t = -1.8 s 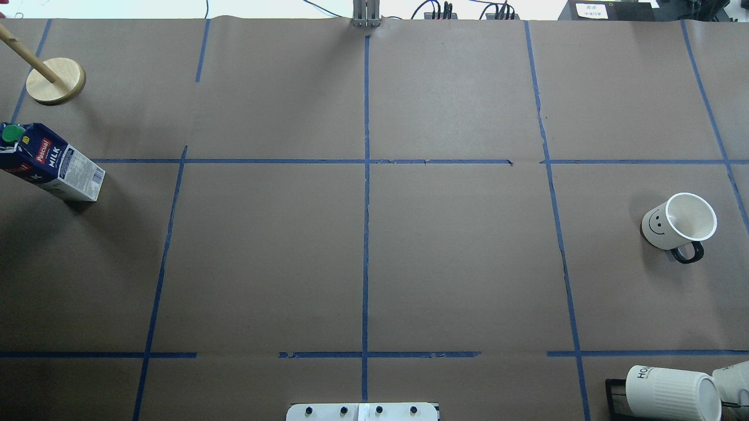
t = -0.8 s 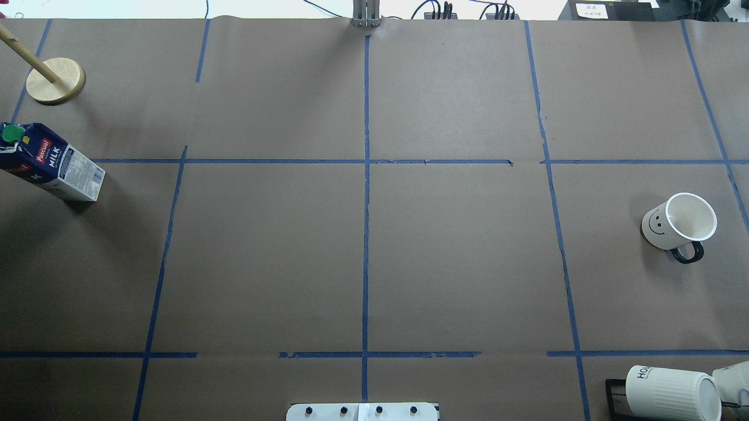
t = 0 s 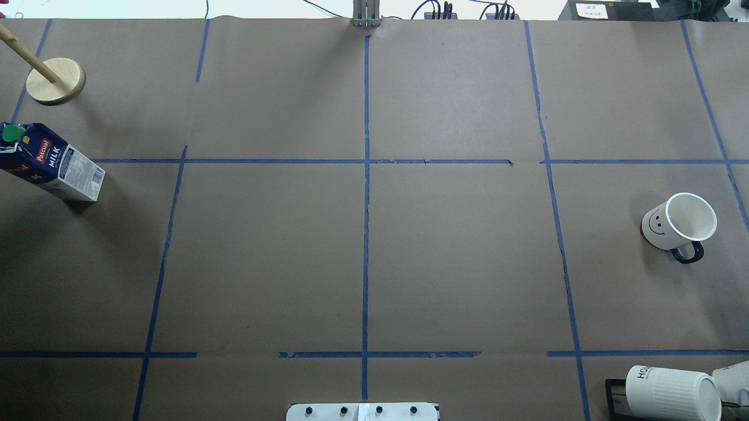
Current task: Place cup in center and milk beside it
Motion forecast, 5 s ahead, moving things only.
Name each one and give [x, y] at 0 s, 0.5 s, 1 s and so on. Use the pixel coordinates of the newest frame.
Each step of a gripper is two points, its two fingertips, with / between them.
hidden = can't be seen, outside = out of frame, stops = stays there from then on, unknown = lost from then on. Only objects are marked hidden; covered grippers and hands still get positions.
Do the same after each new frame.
white mug with black handle: [679, 225] [679, 225] [679, 225] [679, 225] [661, 211] [614, 174] [507, 163] [407, 168] [385, 183] stops
robot's right gripper: outside [709, 195]/[748, 187] [690, 206]/[727, 198] [682, 215]/[716, 207] [688, 211]/[692, 210] [642, 172]/[645, 172] [519, 156]/[523, 156] [421, 169]/[424, 169] [404, 182]/[407, 182] [398, 179]/[410, 179] [413, 141]/[456, 144]

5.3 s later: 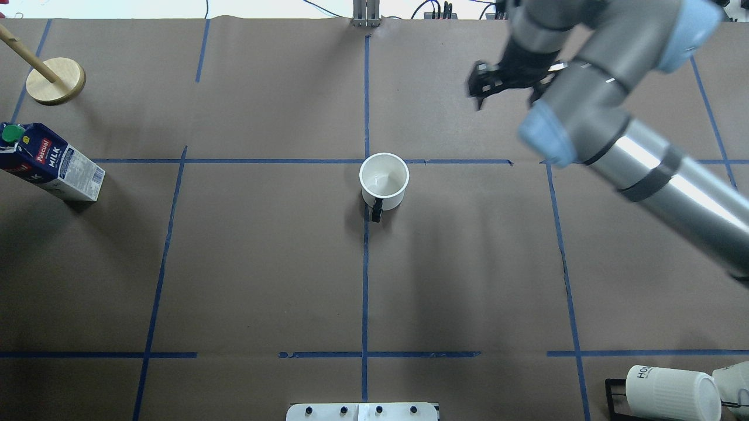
blue and white milk carton: [50, 163] [50, 163] [50, 163] [50, 163] [50, 163] [50, 163] [51, 162] [65, 149] [130, 130] [283, 152] [311, 162]
robot's left gripper: outside outside outside outside outside/[23, 137] outside/[33, 147] outside/[30, 147] [15, 130]/[36, 133] [95, 103]/[117, 104] [266, 131]/[288, 130] [310, 140]/[332, 139]
robot's right gripper: [479, 108]/[527, 108] [661, 109]/[704, 99] outside outside stops

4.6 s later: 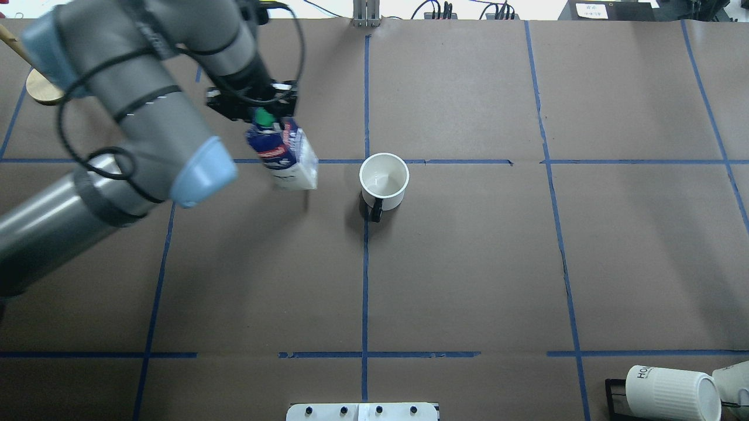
blue and white milk carton: [283, 152] [318, 165] [332, 172] stops
robot's left gripper: [285, 134]/[307, 132] [311, 142]/[333, 141] [313, 153]/[335, 152] [287, 149]/[339, 150] [153, 112]/[209, 122] outside/[3, 119] outside outside outside outside outside

